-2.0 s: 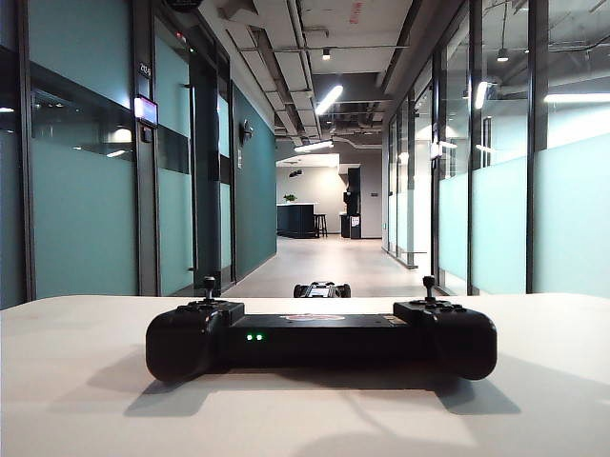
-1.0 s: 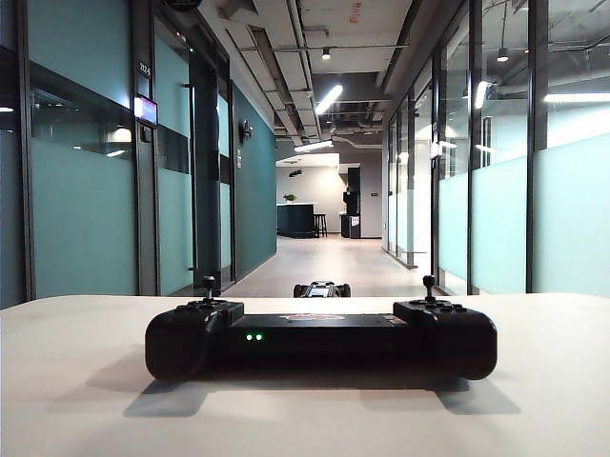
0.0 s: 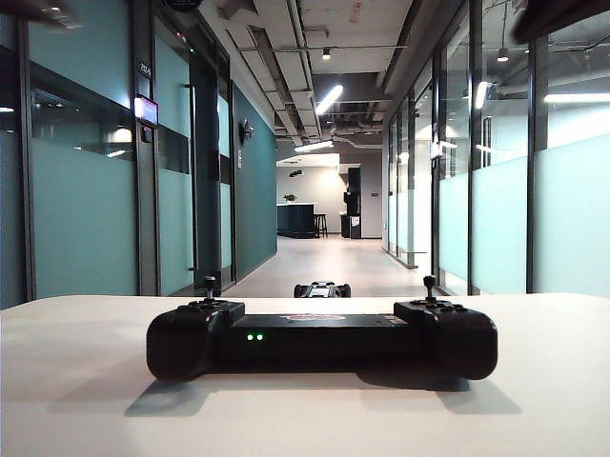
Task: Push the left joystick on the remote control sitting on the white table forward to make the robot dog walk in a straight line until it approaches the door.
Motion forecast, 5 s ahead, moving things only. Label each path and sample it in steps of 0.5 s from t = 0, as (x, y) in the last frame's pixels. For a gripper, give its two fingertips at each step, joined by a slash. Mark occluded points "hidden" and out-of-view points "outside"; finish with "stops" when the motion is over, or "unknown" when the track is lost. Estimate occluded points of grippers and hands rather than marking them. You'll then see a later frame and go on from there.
black remote control: (321, 340) (321, 340) (321, 340) (321, 340) (321, 340) (321, 340) (321, 340) (322, 334) (339, 336) stops
robot's left gripper: (75, 27)/(75, 27) (153, 35)/(153, 35) (154, 36)/(154, 36) (156, 35)/(156, 35) (157, 34)/(157, 34) (156, 35)/(156, 35) (156, 35)/(156, 35) (156, 35)/(156, 35) (164, 47)/(164, 47) (209, 143)/(209, 143) (241, 220)/(241, 220)
robot's right gripper: (517, 50)/(517, 50) (458, 152)/(476, 157) (429, 235)/(513, 250) (412, 286)/(507, 293) (413, 334)/(506, 335) (401, 344)/(492, 345) (413, 360)/(486, 359) (429, 358)/(480, 359) (442, 357)/(495, 357) stops

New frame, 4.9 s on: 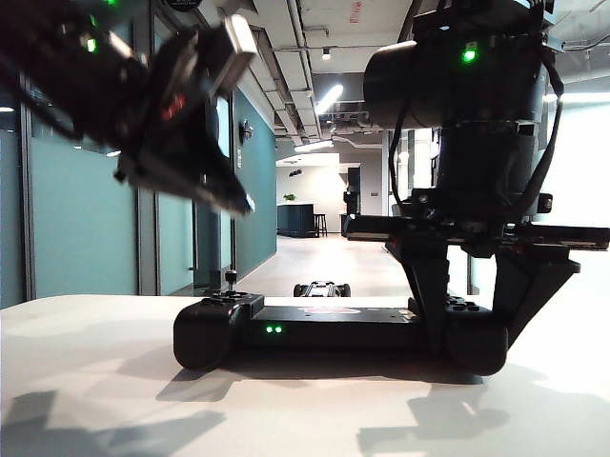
robot's left gripper: (240, 210)/(240, 210) (234, 255)/(234, 255) (243, 280)/(243, 280) (223, 282)/(223, 282) (233, 283)/(233, 283) (234, 293)/(234, 293) (235, 291)/(235, 291) (237, 285)/(237, 285) (238, 287)/(238, 287) stops

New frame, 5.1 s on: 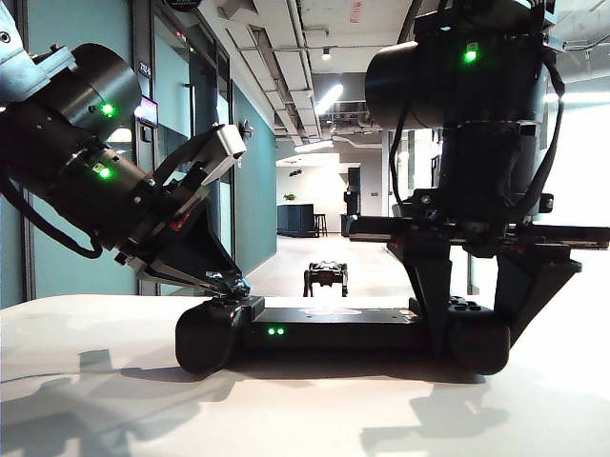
four-legged robot dog: (326, 280) (329, 273) (333, 267) (334, 263) stops
robot's left gripper: (239, 291)/(239, 291) (239, 291)/(239, 291) (239, 291)/(239, 291) (239, 291)/(239, 291) (206, 120)/(206, 120) outside outside outside outside outside outside
robot's right gripper: (442, 356)/(496, 357) (442, 356)/(496, 357) (442, 356)/(496, 357) (442, 356)/(495, 357) (443, 357)/(496, 357) (437, 355)/(487, 354) (422, 352)/(496, 352) (468, 285)/(540, 280) (522, 100)/(523, 100) (532, 58)/(532, 58) (532, 58)/(533, 58)

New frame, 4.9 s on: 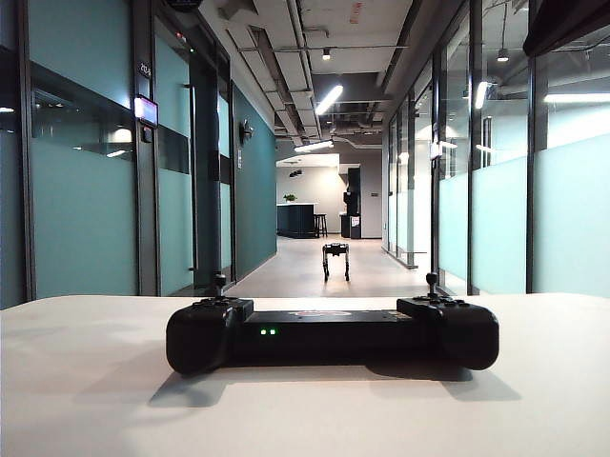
robot's right gripper: (532, 58)/(533, 58) (532, 58)/(533, 58) (532, 58)/(532, 58) (532, 58)/(533, 58) (532, 58)/(533, 58) (532, 58)/(533, 58) (534, 58)/(535, 58) outside outside outside outside

